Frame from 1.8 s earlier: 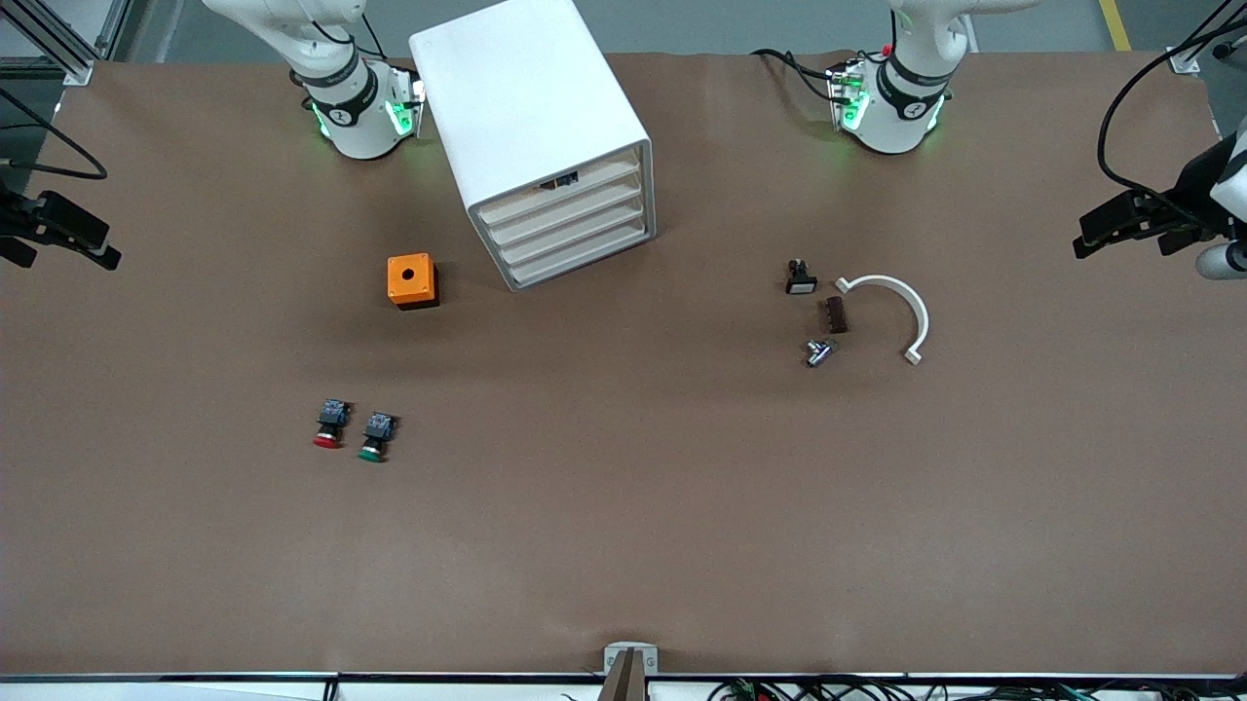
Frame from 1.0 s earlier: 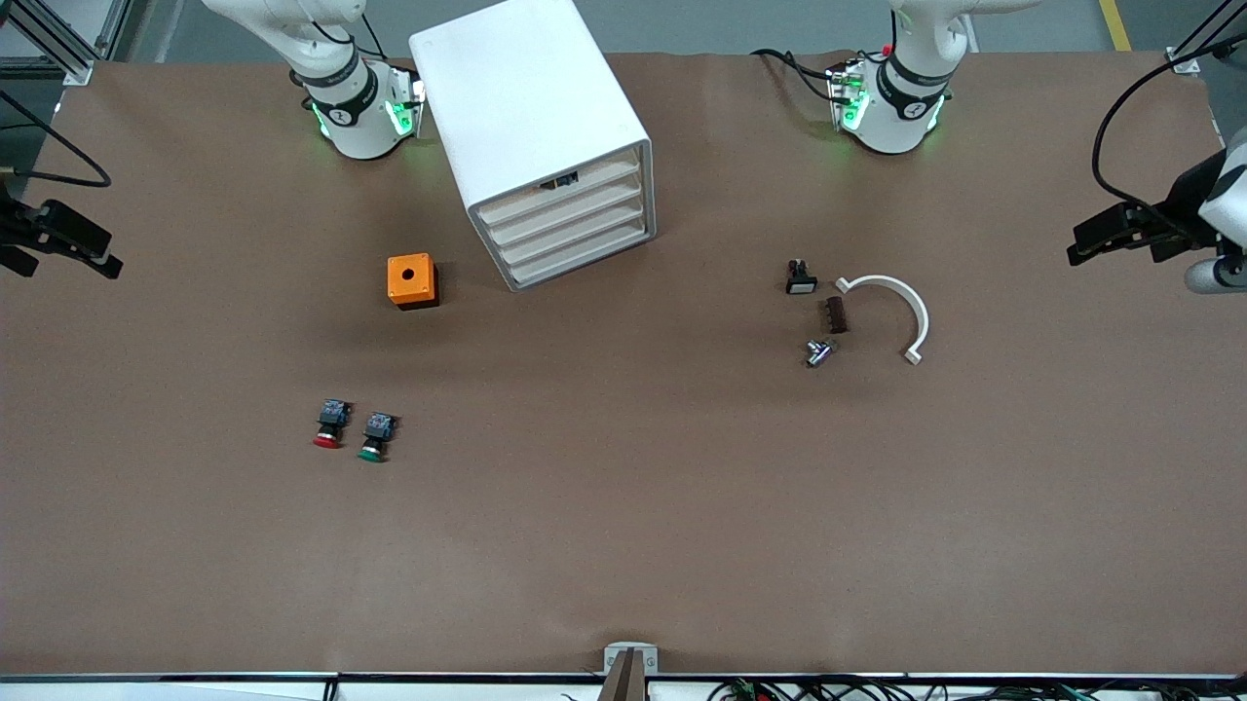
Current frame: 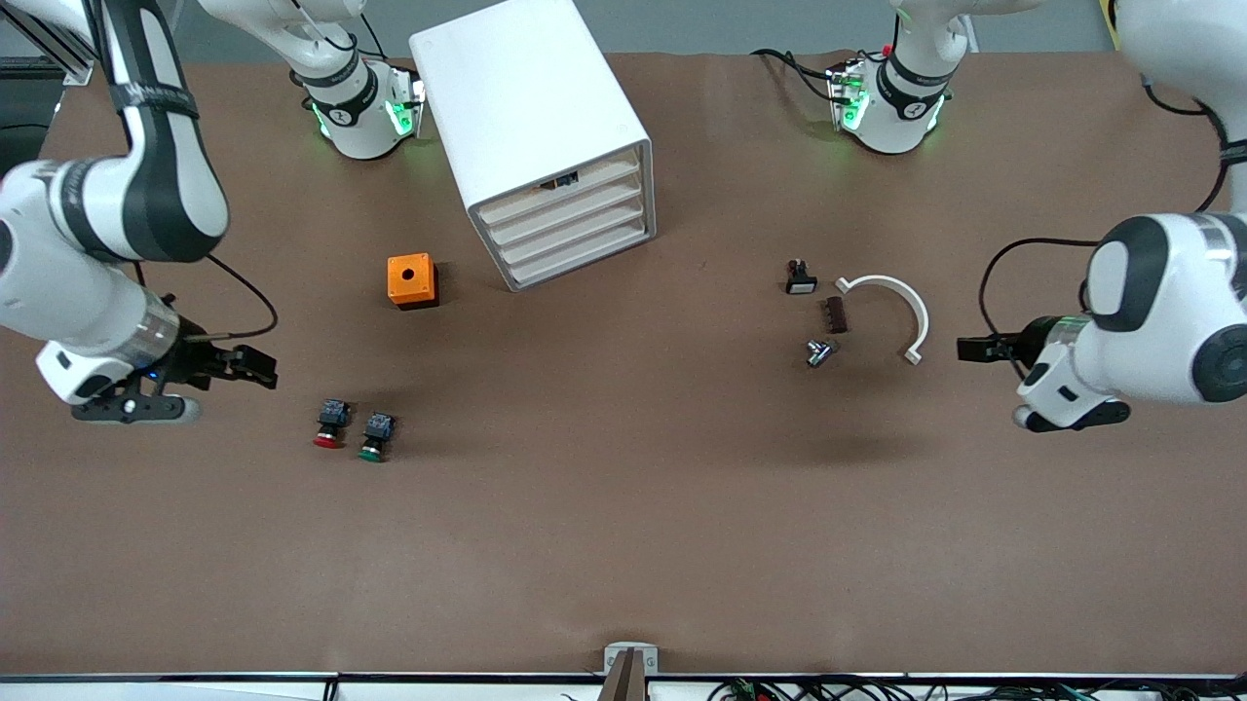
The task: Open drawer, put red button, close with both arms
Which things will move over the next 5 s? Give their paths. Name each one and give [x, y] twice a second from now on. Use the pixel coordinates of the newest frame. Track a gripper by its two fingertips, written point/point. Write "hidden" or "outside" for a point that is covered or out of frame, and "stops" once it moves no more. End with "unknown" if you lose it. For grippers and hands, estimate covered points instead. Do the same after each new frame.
red push button: [331, 423] [331, 423] [331, 423] [331, 423] [331, 423] [331, 423] [330, 425] [319, 428] [308, 422] [316, 399] [344, 365]
robot's left gripper: [962, 345]/[1021, 337] [893, 357]/[950, 341] [818, 351]/[863, 314] [751, 347]/[775, 293] [690, 315]/[702, 264] [651, 280]/[658, 237] [626, 249]/[630, 224] [616, 227]/[619, 205] [607, 209]/[610, 187] [602, 195]/[604, 182] [602, 190]/[602, 185]
robot's right gripper: [209, 383]/[270, 382] [262, 409]/[316, 412] [290, 404]/[339, 413] [311, 402]/[357, 413] [316, 405]/[351, 413] [325, 409]/[345, 414] [325, 410]/[345, 415] [317, 410]/[338, 415] [296, 405]/[318, 410] [319, 374]/[342, 385] [347, 335]/[367, 352]

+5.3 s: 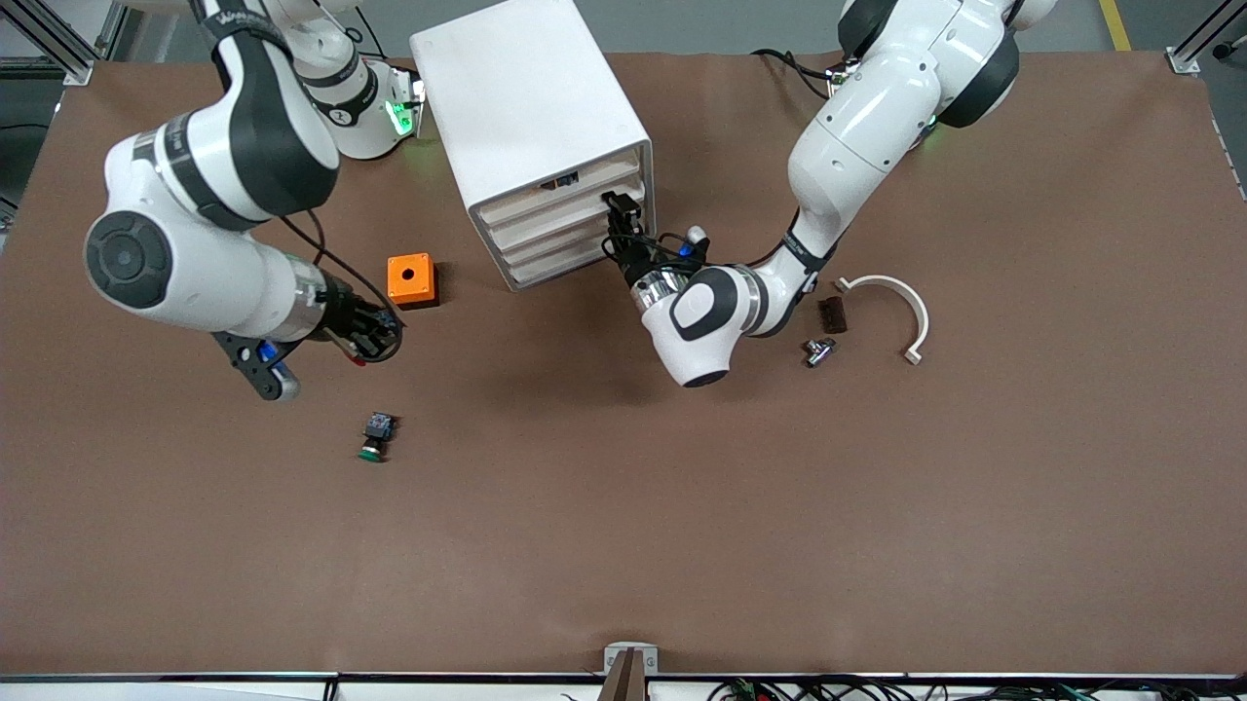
red push button: [368, 343] [422, 302] [473, 289] [524, 276] [574, 263] stops
white cabinet drawer: [540, 160] [557, 196] [561, 205] [565, 213] [569, 222] [569, 222] [569, 222] [569, 222] [569, 222] [568, 221] [565, 213]
robot's left gripper: [604, 195]/[605, 191] [619, 242]/[620, 234] [631, 267]/[632, 258] [631, 279]/[633, 259] [635, 309]/[649, 267] [651, 338]/[675, 290] [653, 373]/[683, 325] [640, 396]/[676, 355] [623, 381]/[665, 347] [588, 343]/[634, 313] [577, 307]/[624, 280]
robot's right gripper: [376, 313]/[394, 333] [444, 276]/[459, 298] [532, 245]/[544, 268] [580, 237]/[590, 259] [588, 243]/[597, 263] [593, 247]/[601, 268] [588, 240]/[604, 277] [545, 253]/[568, 305] [447, 288]/[482, 337] [332, 307]/[380, 345] [210, 316]/[269, 338]

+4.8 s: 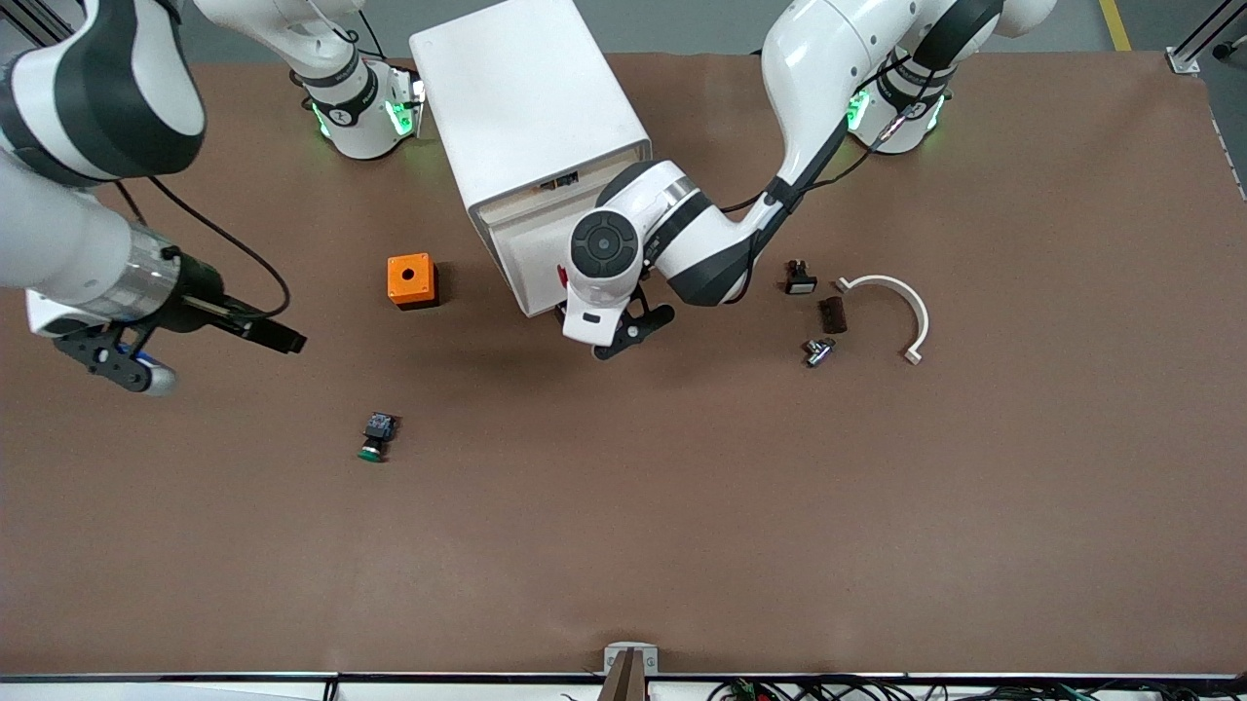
red push button: [581, 269] hidden [561, 222] [558, 215] stops
white cabinet drawer: [567, 218] [559, 201] [550, 181] [541, 163] stops
robot's left gripper: [578, 314]/[624, 286] [571, 295]/[617, 268] [557, 272]/[602, 244] [546, 253]/[590, 225] [540, 248]/[583, 219] [558, 292]/[600, 259] [634, 373]/[676, 333] [787, 419]/[836, 382] [875, 398]/[931, 370] [904, 364]/[966, 343] [987, 306]/[1056, 293]
robot's right gripper: [248, 316]/[302, 343] [144, 308]/[210, 321] [62, 297]/[138, 301] [59, 281]/[137, 285] [63, 274]/[140, 278] [54, 272]/[133, 276] [39, 302]/[121, 305] [43, 303]/[124, 306] [50, 302]/[129, 305] stops

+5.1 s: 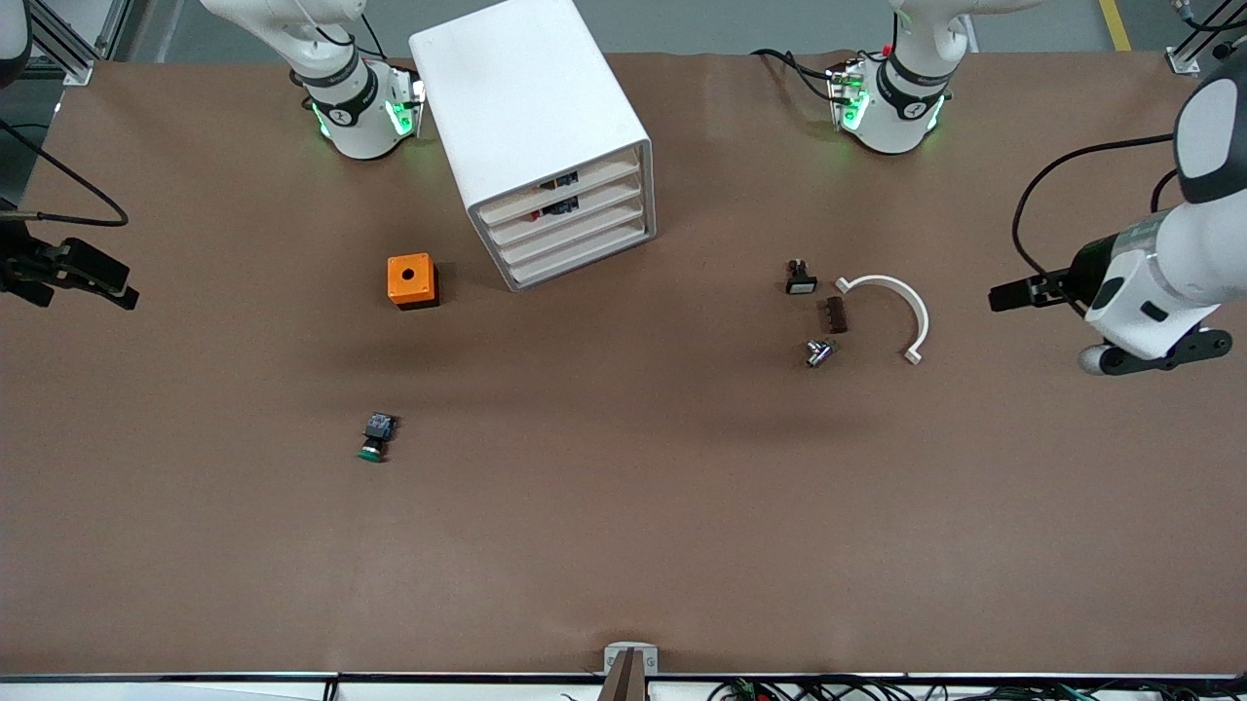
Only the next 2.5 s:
robot's left gripper: [996, 302]/[1064, 289] [1044, 286]/[1113, 275] [1052, 272]/[1124, 262] [1057, 246]/[1134, 239] stops

